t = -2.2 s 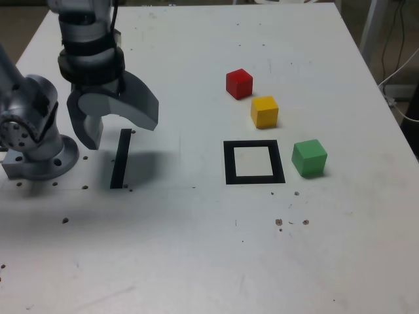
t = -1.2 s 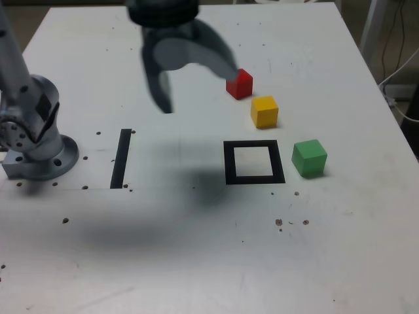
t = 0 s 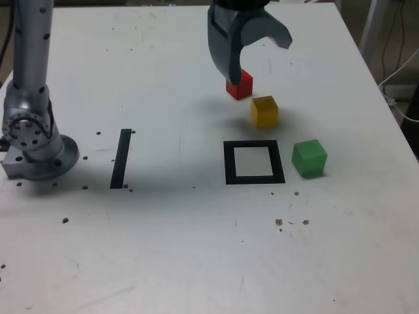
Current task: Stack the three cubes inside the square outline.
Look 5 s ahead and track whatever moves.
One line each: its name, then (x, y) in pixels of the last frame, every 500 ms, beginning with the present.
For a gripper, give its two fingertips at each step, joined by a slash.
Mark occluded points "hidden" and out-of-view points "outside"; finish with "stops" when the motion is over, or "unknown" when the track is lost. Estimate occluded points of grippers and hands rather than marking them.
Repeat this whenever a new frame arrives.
red cube: (239, 84) (239, 84) (239, 84) (239, 84) (239, 84) (239, 80) (235, 74) (239, 105) (244, 135) (250, 154) (248, 149)
gripper: (279, 64)/(233, 77) (251, 68)/(212, 77) (255, 80)/(220, 88) (248, 82)/(224, 88) (250, 86)/(230, 91) (243, 86)/(233, 89) (236, 75)/(226, 77) (231, 105)/(219, 106) (247, 138)/(234, 139) (255, 156)/(241, 157) (255, 151)/(239, 152)

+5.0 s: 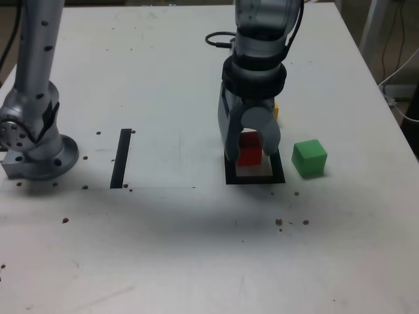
yellow cube: (264, 112) (264, 112) (264, 112) (264, 112) (264, 112) (265, 112) (266, 112) (266, 111) (261, 109) (253, 116) (249, 124)
gripper: (255, 151)/(239, 152) (265, 153)/(240, 154) (289, 148)/(235, 151) (291, 107)/(235, 115) (289, 94)/(243, 99) (286, 109)/(243, 112) (280, 117)/(254, 120) (268, 119)/(253, 121) (261, 110)/(248, 112) (246, 119)/(230, 119) (254, 131)/(238, 132)

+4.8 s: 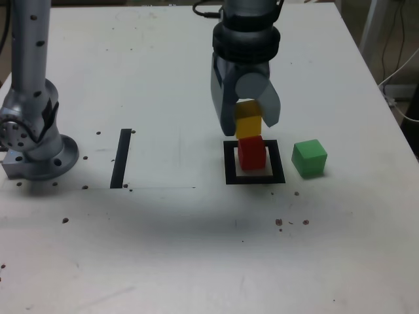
yellow cube: (247, 120) (252, 130) (252, 133) stops
gripper: (250, 126)/(235, 128) (255, 136)/(240, 137) (269, 139)/(239, 141) (293, 134)/(238, 138) (286, 103)/(227, 109) (322, 85)/(256, 99) (361, 110)/(294, 123) (357, 134)/(300, 143) (360, 143)/(306, 150) (351, 137)/(297, 144) (339, 134)/(285, 141)

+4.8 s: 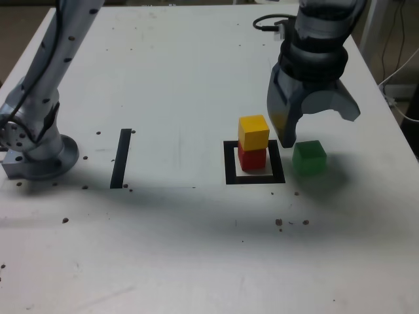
green cube: (310, 158) (310, 158) (315, 158) (316, 158) (317, 156) (306, 122) (279, 101) (258, 108) (255, 111) (257, 112) (258, 115)
gripper: (341, 129)/(286, 136) (340, 149)/(292, 154) (336, 163)/(301, 167) (326, 159)/(303, 162) (316, 158)/(303, 161) (316, 124)/(302, 127) (282, 98)/(267, 101) (258, 112)/(243, 114) (258, 111)/(243, 113) (265, 113)/(243, 115) (291, 113)/(244, 118)

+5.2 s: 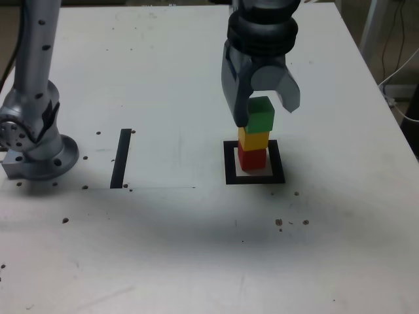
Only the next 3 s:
gripper: (298, 109)/(241, 115) (281, 90)/(220, 96) (246, 94)/(179, 95) (188, 116)/(125, 110) (159, 142)/(100, 135) (143, 146)/(85, 136) (138, 152)/(80, 136)

